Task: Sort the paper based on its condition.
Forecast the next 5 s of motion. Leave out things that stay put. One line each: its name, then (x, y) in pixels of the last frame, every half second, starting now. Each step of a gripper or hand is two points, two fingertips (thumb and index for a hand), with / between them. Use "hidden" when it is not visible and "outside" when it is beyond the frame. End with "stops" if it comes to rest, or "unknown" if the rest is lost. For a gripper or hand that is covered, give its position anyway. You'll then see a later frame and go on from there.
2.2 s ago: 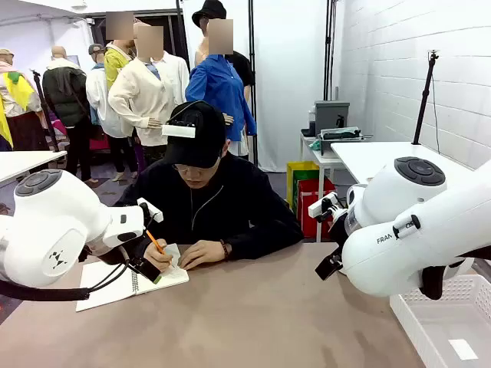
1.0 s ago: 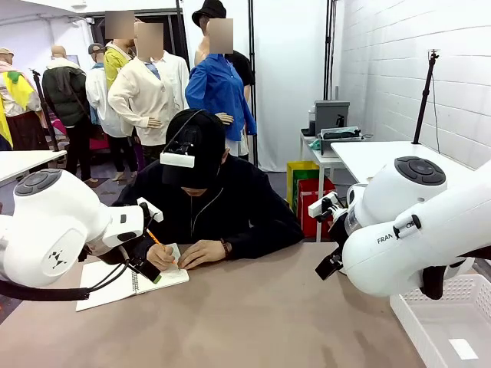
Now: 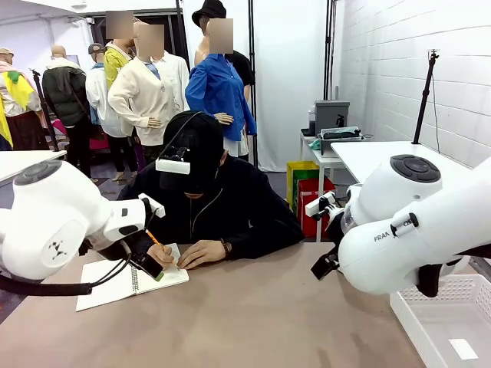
orange pencil: (161, 248) (160, 248) (160, 248) (159, 248) (158, 248) (157, 248) (156, 249) (154, 249) (153, 249) (150, 247) (136, 253)
hand on the left: (170, 252)/(173, 260) (169, 252)/(171, 261) (168, 252)/(170, 261) (167, 253)/(169, 261) (166, 253)/(168, 261) (165, 253)/(167, 262) (163, 254)/(165, 262) (162, 254)/(164, 263) (161, 254)/(163, 263) (159, 253)/(161, 262) (142, 261)/(138, 271)
robot's left gripper: (165, 281)/(141, 266) (160, 253)/(136, 241) (143, 209)/(118, 198) (109, 173)/(80, 164) (96, 173)/(65, 162) (95, 171)/(63, 160) (94, 175)/(63, 163) (91, 174)/(59, 164) stops
robot's right gripper: (345, 260)/(319, 278) (316, 243)/(288, 258) (302, 188)/(272, 199) (315, 156)/(285, 164) (327, 146)/(298, 153) (328, 144)/(298, 151) (327, 145)/(297, 151) (334, 143)/(303, 149) stops

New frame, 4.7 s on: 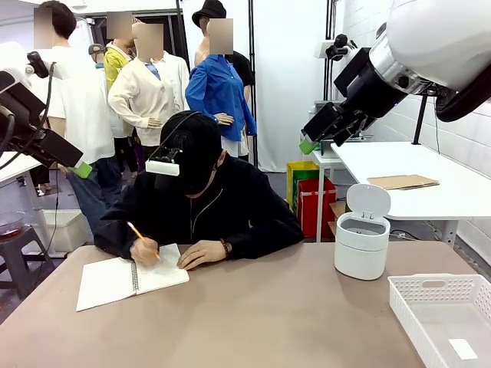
white spiral notebook: (132, 277) (135, 273) (147, 271) stops
orange pencil: (145, 242) (130, 261) (129, 275) stops
white sheet of paper: (160, 268) (163, 268) (174, 271) (174, 267) (171, 256) (172, 257) (168, 229) (170, 245) (202, 235) (199, 232) (197, 228)
hand on the left: (156, 250)/(158, 259) (133, 268)/(124, 279) (133, 268)/(124, 288) (141, 268)/(136, 286) (146, 271)/(141, 285) (146, 271)/(140, 285) (147, 271)/(140, 285) (147, 271)/(140, 285) (147, 271)/(140, 285) (164, 250)/(162, 268) (182, 229)/(184, 252)
hand on the right: (185, 254)/(177, 265) (189, 244)/(177, 258) (156, 272)/(157, 288) (158, 262)/(155, 275) (164, 240)/(159, 251) (182, 248)/(186, 268) (180, 244)/(189, 245) (185, 248)/(183, 251) (210, 241)/(205, 248) (204, 230)/(198, 237) (198, 219)/(192, 227)

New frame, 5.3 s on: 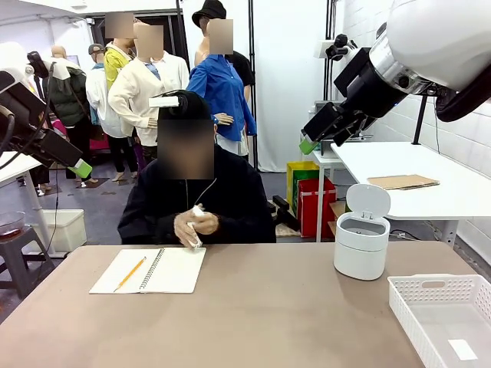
white spiral notebook: (149, 271) (149, 271) (149, 271) (149, 271) (149, 271) (148, 271) (147, 271) (145, 271) (140, 273) (136, 274) (136, 274)
orange pencil: (130, 274) (130, 274) (130, 274) (130, 274) (130, 274) (130, 274) (132, 271) (134, 268) (150, 259) (163, 253) (164, 254)
white sheet of paper: (196, 226) (177, 221) (188, 217) (225, 239) (266, 267) (299, 291) stops
white sheet of paper: (176, 271) (176, 271) (176, 271) (176, 271) (176, 271) (175, 271) (174, 270) (173, 270) (168, 269) (163, 268) (163, 268)
hand on the left: (192, 216)/(197, 241) (171, 219)/(169, 230) (182, 205)/(202, 233) (175, 211)/(196, 235) (163, 223)/(177, 237) (152, 235)/(159, 242) (146, 249)/(146, 258) (140, 262)/(134, 274) (159, 258)/(159, 270) (174, 255)/(178, 266) (175, 256)/(179, 267)
hand on the right: (195, 212)/(188, 220) (180, 207)/(172, 207) (187, 202)/(184, 208) (200, 218)/(199, 226) (212, 239)/(212, 248) (220, 255)/(220, 265) (207, 254)/(203, 267) (194, 252)/(186, 268) (189, 252)/(180, 265) (184, 252)/(176, 263) (184, 252)/(176, 263)
robot's right gripper: (335, 144)/(304, 150) (335, 144)/(304, 150) (335, 144)/(304, 150) (335, 144)/(304, 150) (335, 144)/(304, 150) (335, 144)/(304, 150) (331, 164)/(297, 164) (325, 195)/(290, 189) (329, 233)/(293, 228) (327, 260)/(292, 259) (306, 272)/(272, 271)

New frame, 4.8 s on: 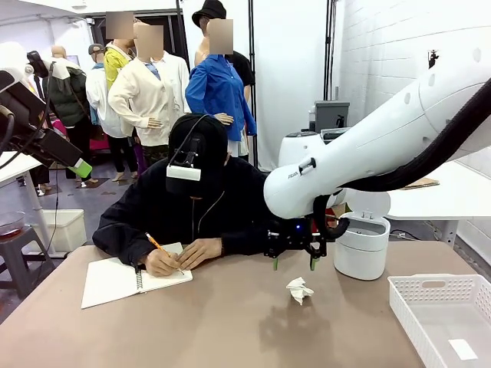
orange pencil: (164, 254) (164, 254) (162, 254) (161, 253) (160, 254) (148, 245) (130, 265) (140, 247) (159, 251) stops
white sheet of paper: (299, 291) (299, 291) (299, 291) (299, 291) (299, 291) (299, 291) (297, 290) (295, 287) (295, 279) (326, 238) (355, 212)
hand on the left: (175, 256)/(180, 267) (174, 256)/(179, 266) (173, 256)/(177, 266) (172, 257)/(176, 266) (171, 257)/(175, 266) (155, 246)/(159, 256) (134, 275)/(131, 286) (145, 245)/(141, 263) (165, 251)/(171, 263) (169, 256)/(173, 266) (169, 257)/(173, 266)
hand on the right: (184, 252)/(176, 263) (184, 252)/(176, 263) (184, 252)/(175, 263) (183, 253)/(175, 265) (183, 253)/(175, 265) (177, 259)/(175, 267) (174, 255)/(175, 259) (186, 245)/(183, 261) (183, 249)/(176, 261) (180, 261)/(179, 268) (180, 261)/(179, 268)
robot's right gripper: (312, 270)/(278, 269) (311, 278)/(276, 278) (312, 280)/(277, 279) (312, 283)/(278, 283) (313, 292)/(279, 292) (312, 292)/(279, 292) (310, 295)/(283, 294) (307, 298)/(283, 297) (300, 296)/(286, 295) (329, 255)/(315, 256) (365, 220)/(350, 219)

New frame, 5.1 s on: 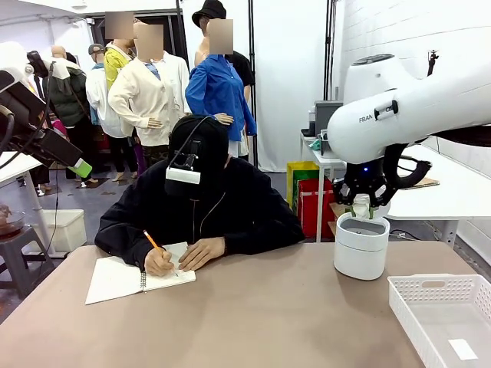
orange pencil: (160, 253) (160, 253) (158, 253) (154, 254) (151, 255) (150, 255) (147, 257) (139, 267) (132, 276) stops
white sheet of paper: (168, 267) (168, 267) (168, 267) (168, 267) (168, 267) (168, 267) (168, 267) (168, 267) (167, 265) (165, 258) (162, 251)
hand on the left: (169, 257)/(173, 266) (167, 257)/(171, 267) (166, 258)/(169, 267) (162, 258)/(165, 267) (158, 259)/(162, 268) (157, 259)/(160, 269) (154, 261)/(156, 271) (140, 267)/(142, 280) (130, 272)/(132, 288) (134, 273)/(134, 288) (138, 275)/(137, 289)
hand on the right: (180, 261)/(179, 268) (180, 261)/(179, 268) (180, 261)/(179, 268) (180, 261)/(179, 268) (180, 261)/(179, 268) (180, 261)/(179, 268) (177, 261)/(177, 270) (164, 265)/(168, 281) (155, 265)/(161, 285) (160, 250)/(161, 267) (165, 236)/(162, 249)
robot's right gripper: (369, 218)/(354, 216) (371, 217)/(356, 215) (375, 217)/(361, 215) (380, 216)/(357, 213) (384, 215)/(349, 210) (383, 216)/(348, 212) (384, 215)/(349, 211) (369, 219)/(333, 222) (335, 205)/(303, 219) (300, 191)/(271, 203) (283, 158)/(256, 169)

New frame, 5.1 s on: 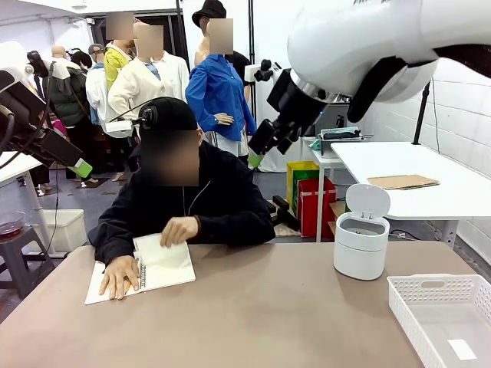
white sheet of paper: (161, 249) (159, 230) (157, 211) (158, 231) (161, 239) (163, 225) (164, 219) hidden hidden (293, 284) (293, 284)
hand on the left: (139, 275)/(137, 289) (139, 275)/(137, 289) (139, 275)/(137, 289) (132, 246)/(149, 274) (146, 215)/(164, 255) (164, 209)/(175, 236) (171, 211)/(187, 228) (172, 207)/(186, 239) (151, 211)/(154, 235) (129, 215)/(123, 231) (124, 217)/(116, 231)
hand on the right: (166, 233)/(162, 245) (167, 218)/(162, 227) (168, 203)/(162, 208) (184, 233)/(176, 239) (183, 242)/(175, 250) (174, 223)/(164, 223) (176, 210)/(166, 206) (188, 211)/(186, 219) (223, 237)/(231, 244) (259, 264)/(277, 270) (217, 255)/(222, 261)
robot's right gripper: (279, 153)/(252, 163) (280, 136)/(252, 145) stops

